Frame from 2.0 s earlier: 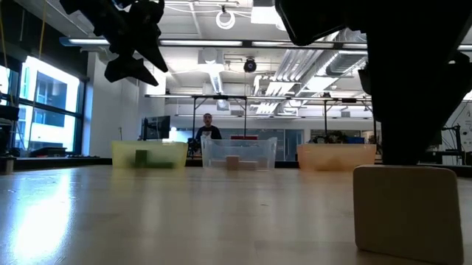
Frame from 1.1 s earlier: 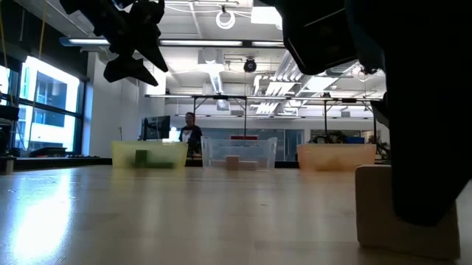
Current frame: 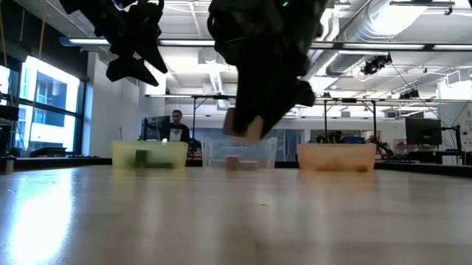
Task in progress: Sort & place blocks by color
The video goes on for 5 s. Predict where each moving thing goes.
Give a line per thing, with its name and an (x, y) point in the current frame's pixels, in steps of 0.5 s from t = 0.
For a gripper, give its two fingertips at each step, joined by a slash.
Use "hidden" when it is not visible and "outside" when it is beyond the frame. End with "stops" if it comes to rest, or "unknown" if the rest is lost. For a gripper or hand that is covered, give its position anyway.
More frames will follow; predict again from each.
plain wooden block: (243, 125) (233, 112) (240, 119) (246, 134) (247, 146) (247, 157) stops
robot's left gripper: (159, 85)/(166, 74) (159, 86)/(166, 77) (161, 88)/(169, 80) (178, 91)/(184, 86) (179, 95)/(186, 89) (168, 101)/(175, 96) (143, 114)/(157, 104) (101, 118)/(122, 110) (39, 108)/(72, 99) outside outside
robot's right gripper: (242, 133)/(251, 139) (227, 117)/(233, 120) (236, 118)/(242, 120) (240, 136)/(246, 138) (241, 138)/(251, 142) (239, 112)/(248, 114) (243, 70)/(250, 73) (255, 66)/(261, 68) stops

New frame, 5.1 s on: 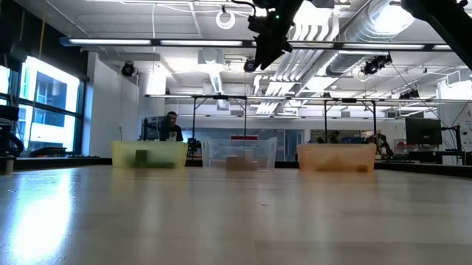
yellow cylinder block: hidden hidden hidden hidden (78, 78) (149, 63) (179, 56) (190, 38) (198, 12) (201, 3) (206, 7)
robot's left gripper: outside outside outside outside (83, 88)/(97, 82) (149, 69)/(157, 63) (180, 60)/(185, 53) (196, 38)/(198, 31) (201, 13)/(201, 5) (202, 1)/outside (207, 4)/outside
robot's right gripper: (256, 67)/(261, 69) (256, 68)/(261, 69) (256, 67)/(261, 69) (255, 67)/(260, 69) (249, 61)/(253, 65) (251, 62)/(255, 67) (245, 57)/(250, 63) (229, 36)/(234, 49) (203, 8)/(208, 24) outside/(201, 13) (198, 1)/(200, 9)

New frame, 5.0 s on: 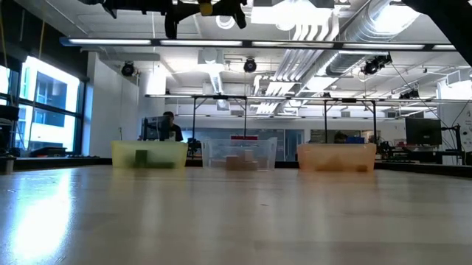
yellow cylinder block: (206, 7) (207, 10) (215, 20) (238, 46) (279, 78) (304, 107) (317, 132) (327, 153) (327, 157) (327, 161) (327, 163)
robot's left gripper: (207, 4)/outside (208, 8)/outside (206, 10)/outside (203, 14)/outside (199, 19)/(204, 6) (199, 22)/(204, 10) (197, 24)/(203, 12) (197, 29)/(203, 17) (207, 29)/(211, 15) (205, 38)/(205, 21) (165, 58)/(162, 40)
robot's right gripper: (198, 1)/(200, 9) (200, 7)/(203, 14) (208, 22)/(211, 28) (232, 50)/(236, 53) (279, 78)/(283, 79) (314, 119)/(318, 120) (328, 145)/(332, 145) (324, 145)/(332, 144) (288, 100)/(295, 104) (249, 70)/(254, 78) (252, 80)/(259, 89)

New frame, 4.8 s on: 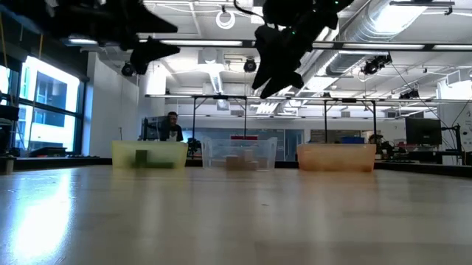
robot's left gripper: (183, 47)/(181, 29) (147, 68)/(142, 51) (136, 85)/(135, 71) (133, 95)/(132, 80) stops
robot's right gripper: (254, 90)/(261, 98) (249, 57)/(255, 67) (267, 32)/(271, 43) (314, 27)/(314, 40) (354, 40)/(352, 53) (364, 63)/(362, 76) (362, 83)/(361, 95) stops

